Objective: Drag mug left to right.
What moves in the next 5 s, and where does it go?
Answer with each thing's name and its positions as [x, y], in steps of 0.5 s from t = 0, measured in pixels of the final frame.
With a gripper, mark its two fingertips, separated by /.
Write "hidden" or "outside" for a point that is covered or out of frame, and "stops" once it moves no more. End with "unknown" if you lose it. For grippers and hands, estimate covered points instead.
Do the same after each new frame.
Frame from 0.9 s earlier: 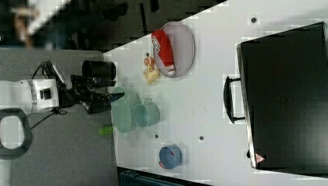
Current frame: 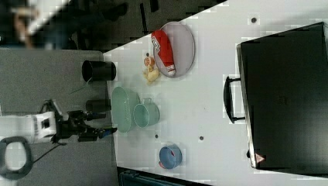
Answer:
light green mug: [147, 114] [147, 114] [145, 113] [145, 112] [147, 111] [150, 110] [151, 103] [152, 95] stops
black robot gripper: [117, 130]/[106, 116] [135, 132]/[124, 125] [151, 129]/[140, 126] [162, 123]/[150, 122] [162, 121]/[152, 120] [162, 118]/[153, 118] [169, 116]/[160, 116] [177, 113]/[168, 113] [184, 111]/[175, 111] [191, 109]/[181, 110] [198, 108]/[188, 108]

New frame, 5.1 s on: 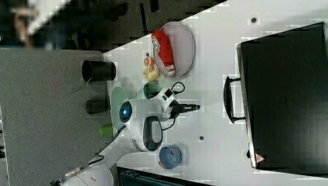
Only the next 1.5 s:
black robot gripper: [199, 107]/[190, 108] [212, 106]/[203, 107] [211, 101]/[202, 103] [210, 97]/[201, 100]

